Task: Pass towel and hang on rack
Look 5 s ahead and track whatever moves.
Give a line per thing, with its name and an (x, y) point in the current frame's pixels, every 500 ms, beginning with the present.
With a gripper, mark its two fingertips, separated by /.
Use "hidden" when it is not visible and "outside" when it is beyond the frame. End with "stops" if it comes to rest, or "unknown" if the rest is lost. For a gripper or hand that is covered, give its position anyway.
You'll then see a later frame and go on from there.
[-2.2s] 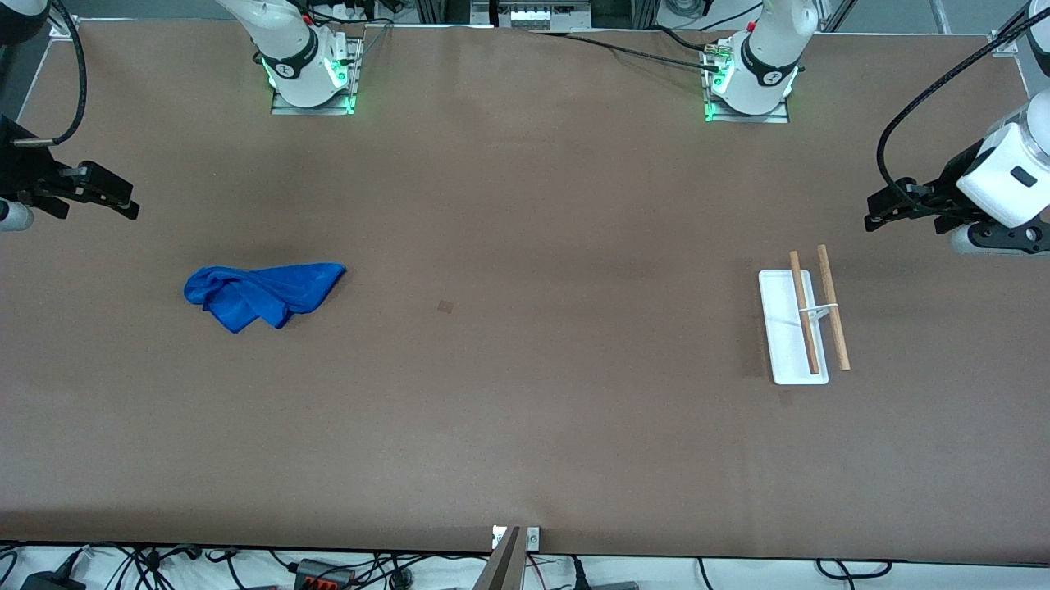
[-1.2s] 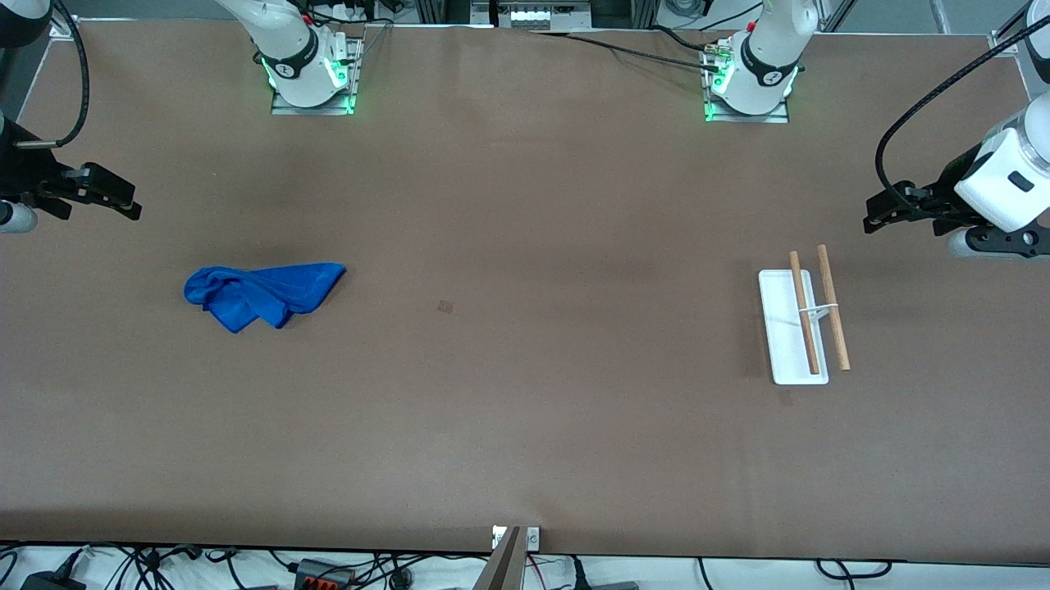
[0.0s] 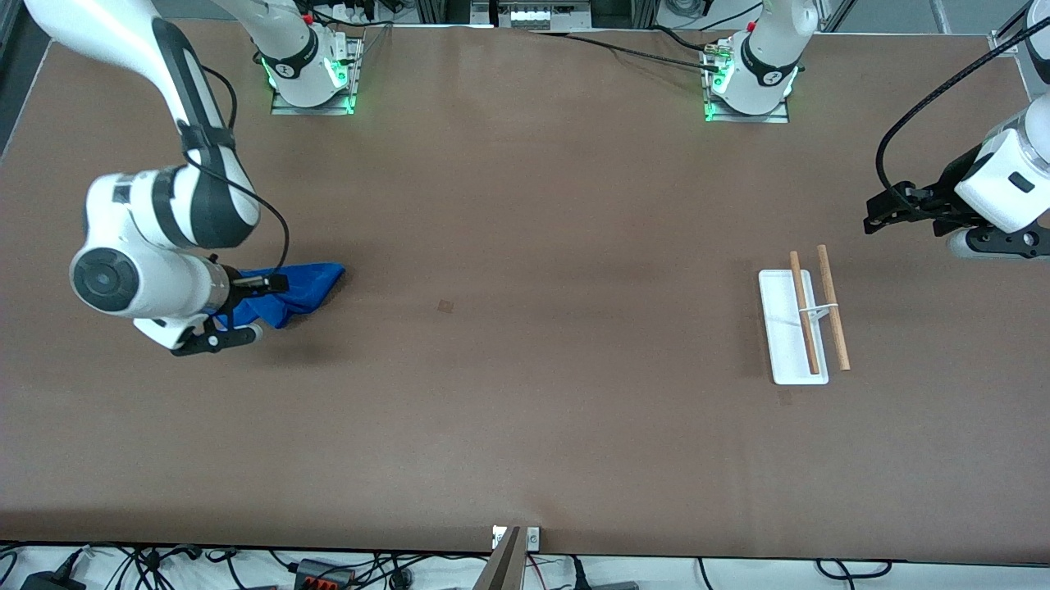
blue towel: (264, 292) (264, 292) (264, 292) (267, 292) (283, 294) (302, 316) (450, 311) (552, 275) (578, 253) (596, 245) (592, 251)
robot's left gripper: (868, 228)/(931, 231) (868, 228)/(931, 231) (868, 228)/(931, 231) (868, 228)/(931, 231) (868, 228)/(931, 231) (868, 228)/(931, 231) (867, 228)/(931, 231) (844, 251)/(903, 255) (757, 264)/(797, 295) (683, 263)/(700, 313) (636, 253)/(641, 305)
robot's right gripper: (229, 295)/(278, 287) (250, 315)/(291, 303) (254, 310)/(288, 301) (263, 307)/(288, 300) (281, 305)/(282, 305) (289, 315)/(290, 315) (411, 263)/(412, 263) (564, 221)/(565, 220) (613, 192)/(614, 192) stops

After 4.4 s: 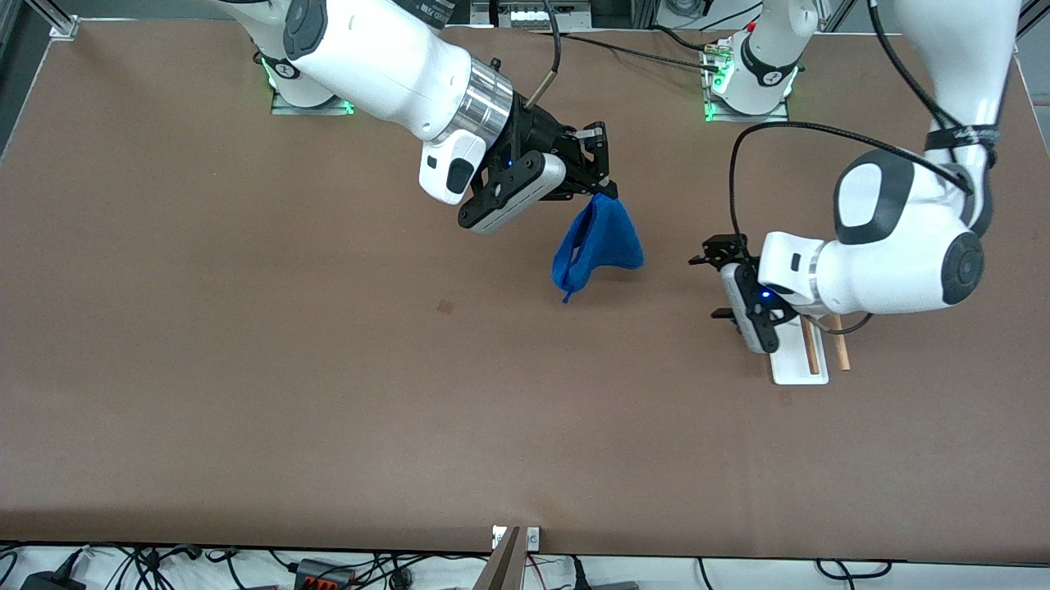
blue towel: (597, 244) (592, 250) (588, 255) (585, 258) (589, 256) (594, 262) (654, 280) (715, 298) (773, 308) (807, 312) (812, 314)
robot's left gripper: (695, 262)/(716, 310) (642, 257)/(648, 309) (617, 241)/(620, 294) (605, 253)/(606, 288) (596, 251)/(597, 286) (598, 271)/(598, 273) (648, 281)/(648, 282) (739, 273)/(739, 275) (803, 286)/(804, 287) (845, 290)/(846, 291) (845, 303)/(846, 304)
robot's right gripper: (612, 194)/(613, 194) (612, 197)/(613, 196) (609, 201)/(610, 200) (609, 201)/(610, 201) (609, 202)/(610, 201) (609, 203)/(610, 202) (585, 223)/(607, 210) (425, 285)/(483, 272) (265, 315)/(322, 320) (206, 314)/(265, 326) (109, 295)/(173, 304)

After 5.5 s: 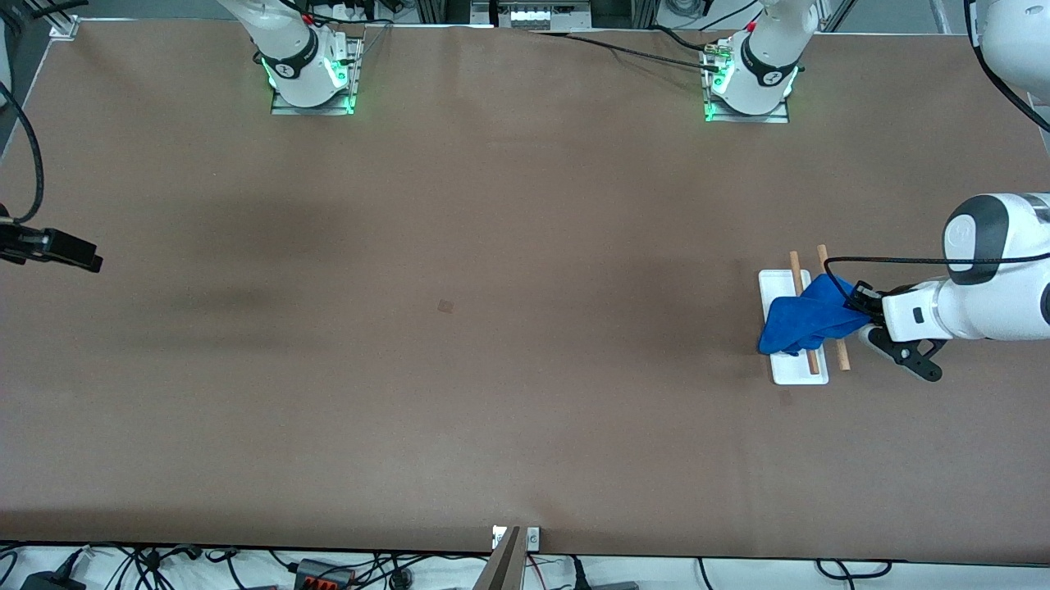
robot's left gripper: (845, 308)/(858, 317) (849, 301)/(885, 330) (865, 296)/(904, 328) (873, 280)/(915, 306) (888, 268)/(939, 290) (889, 266)/(952, 280) (892, 254)/(955, 264) (899, 246)/(963, 252) (888, 233)/(952, 234) stops
robot's right gripper: (29, 259)/(98, 266) (37, 244)/(105, 251) (56, 231)/(121, 237) (43, 235)/(109, 241) (47, 234)/(114, 236) (55, 235)/(121, 237) (60, 236)/(126, 237) stops

